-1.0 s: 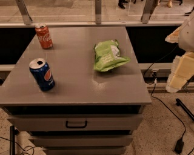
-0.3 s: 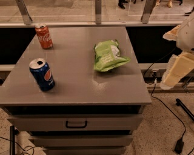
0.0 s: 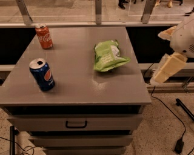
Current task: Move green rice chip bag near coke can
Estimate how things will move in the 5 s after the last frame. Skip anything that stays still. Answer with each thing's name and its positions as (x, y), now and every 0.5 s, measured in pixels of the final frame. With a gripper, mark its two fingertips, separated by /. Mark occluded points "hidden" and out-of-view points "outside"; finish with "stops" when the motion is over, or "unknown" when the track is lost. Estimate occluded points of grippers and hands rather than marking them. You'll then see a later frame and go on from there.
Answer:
green rice chip bag: (109, 56) (109, 56) (109, 56) (109, 56) (109, 56) (109, 56) (109, 56) (109, 56) (108, 56) (106, 54) (102, 51)
robot gripper: (153, 83)/(159, 35) (143, 78)/(154, 36) (135, 74)/(150, 40) (130, 73)/(145, 41) (126, 72)/(141, 41) (121, 71)/(136, 42) (116, 71)/(130, 43) (112, 70)/(124, 44) (109, 71)/(119, 47) (108, 67)/(115, 49) (108, 61)/(111, 51)

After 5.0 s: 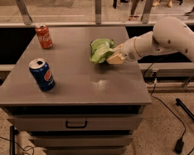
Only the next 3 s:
green rice chip bag: (102, 51) (96, 45) (89, 39) (81, 35) (72, 35) (68, 35) (65, 36)
robot gripper: (108, 61)/(111, 51) (101, 53)/(104, 44) (94, 46)/(97, 36) (86, 40)/(90, 32) (77, 40)/(81, 31) (73, 40)/(76, 32) (70, 41)/(74, 32)

